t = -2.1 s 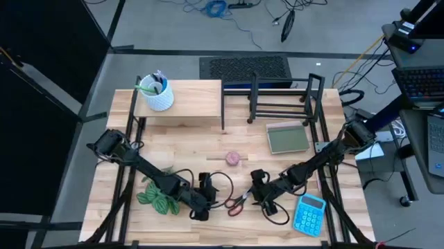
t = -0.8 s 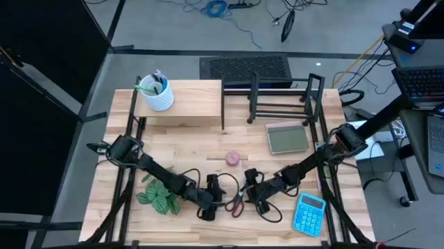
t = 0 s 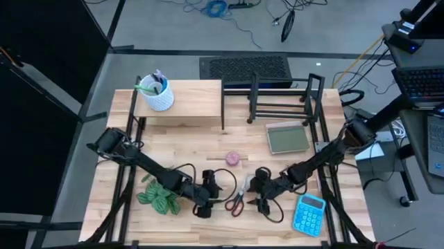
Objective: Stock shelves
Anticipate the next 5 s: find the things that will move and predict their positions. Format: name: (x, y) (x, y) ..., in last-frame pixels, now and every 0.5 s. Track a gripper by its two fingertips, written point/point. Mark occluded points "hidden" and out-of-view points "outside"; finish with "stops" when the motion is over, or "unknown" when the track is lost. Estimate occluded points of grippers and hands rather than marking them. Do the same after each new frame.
red-handled scissors: (237, 199) (237, 199) (238, 200) (241, 202) (242, 202) (243, 201) (243, 202) (247, 203) (249, 204) (251, 206) (251, 208)
left gripper: (223, 201)/(223, 190) (223, 197)/(224, 185) (228, 201)/(228, 190) (236, 204)/(237, 194) (238, 203)/(239, 194) (236, 201)/(237, 190) (232, 209)/(234, 197) (243, 212)/(245, 202) (246, 212)/(248, 202) (245, 210)/(247, 197) (244, 207)/(249, 201)
right gripper: (247, 190)/(247, 203) (246, 197)/(243, 204) (244, 197)/(241, 202) (244, 197)/(241, 202) (245, 197)/(242, 202) (254, 198)/(251, 204) (254, 207)/(252, 212) stops

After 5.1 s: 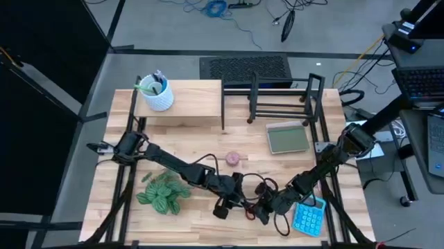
red-handled scissors: (251, 208) (251, 208) (252, 209) (254, 201) (263, 184) (271, 166) (272, 158) (267, 149) (265, 138) (262, 137) (256, 139)
left gripper: (243, 207)/(250, 202) (246, 207)/(248, 205) (246, 210)/(248, 207) (250, 201)/(251, 199) (259, 184)/(260, 182) (268, 167)/(268, 165) (269, 159)/(270, 156) (264, 151)/(264, 149) (261, 140)/(261, 138) (259, 140)/(259, 137) (257, 143)/(257, 138)
right gripper: (251, 207)/(250, 210) (251, 207)/(250, 210) (250, 205)/(248, 212) (263, 192)/(262, 201) (273, 184)/(272, 195) (280, 174)/(273, 183) (270, 172)/(262, 181) (251, 168)/(249, 182) (259, 144)/(255, 158) (263, 138)/(259, 150) (256, 139)/(253, 149)

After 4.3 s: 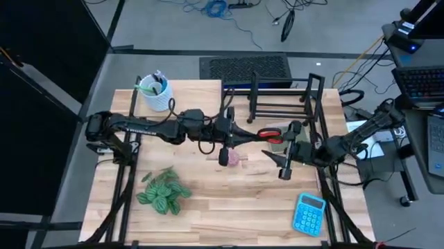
red-handled scissors: (264, 136) (259, 138) (253, 141) (249, 142) (248, 140) (233, 120) (199, 83) (157, 55) (151, 58) (154, 68) (156, 75)
left gripper: (260, 139)/(260, 137) (258, 142)/(258, 137) (256, 145)/(256, 138) (254, 147)/(255, 139) (253, 146)/(253, 140) (237, 125)/(237, 122) (202, 86)/(200, 83) (161, 59)/(158, 58) (154, 60)/(151, 59) (156, 69)/(152, 68) (157, 63)/(149, 61)
right gripper: (266, 137)/(261, 150) (259, 139)/(255, 149) (252, 140)/(249, 149) (246, 142)/(245, 148) (251, 139)/(250, 148) (260, 136)/(258, 148) (261, 139)/(258, 152) (254, 145)/(250, 157) stops

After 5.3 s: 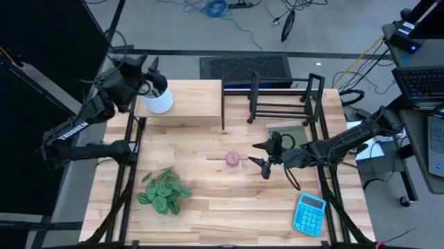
left gripper: (157, 57)/(146, 55) (188, 93)/(181, 86) (219, 128)/(216, 118) (224, 150)/(223, 138) (222, 169)/(222, 157) (206, 183)/(202, 174) (186, 198)/(177, 192) (166, 212)/(152, 210) (166, 204)/(152, 201) (167, 198)/(153, 194) (167, 195)/(156, 190)
right gripper: (252, 146)/(248, 158) (252, 147)/(248, 160) (253, 148)/(249, 161) (253, 150)/(250, 164) (254, 153)/(250, 167) (254, 158)/(251, 172) (254, 164)/(251, 177) (254, 169)/(252, 183) stops

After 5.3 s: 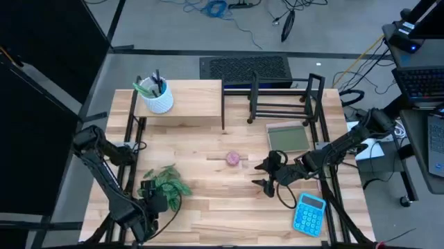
green potted plant: (164, 190) (164, 190) (166, 189) (189, 164) (205, 106) (208, 91) stops
left gripper: (166, 194)/(157, 190) (166, 194)/(157, 190) (170, 194)/(160, 188) (193, 174)/(184, 167) (209, 116)/(202, 107) (212, 101)/(206, 91) (212, 99)/(206, 90) (212, 101)/(205, 92) (211, 100)/(204, 91) stops

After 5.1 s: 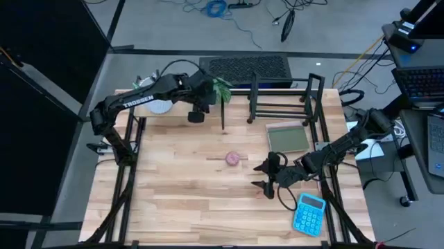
small round pink container: (232, 158) (232, 158) (232, 158) (232, 158) (233, 157) (236, 148) (237, 146) (238, 144) (239, 133) (240, 129) (240, 127)
left gripper: (214, 102)/(204, 89) (213, 122)/(207, 108) (214, 146)/(213, 132) (226, 181)/(226, 170) (230, 181)/(229, 170) (236, 163)/(232, 153) (230, 168)/(225, 158) (219, 172)/(216, 162) stops
right gripper: (253, 169)/(250, 183) (252, 168)/(250, 181) (251, 168)/(248, 181) (247, 170)/(243, 183) (248, 166)/(244, 177) (249, 168)/(244, 179) (241, 165)/(236, 176) (237, 154)/(235, 161) (236, 141)/(235, 145) (239, 142)/(238, 147) (241, 134)/(240, 138)

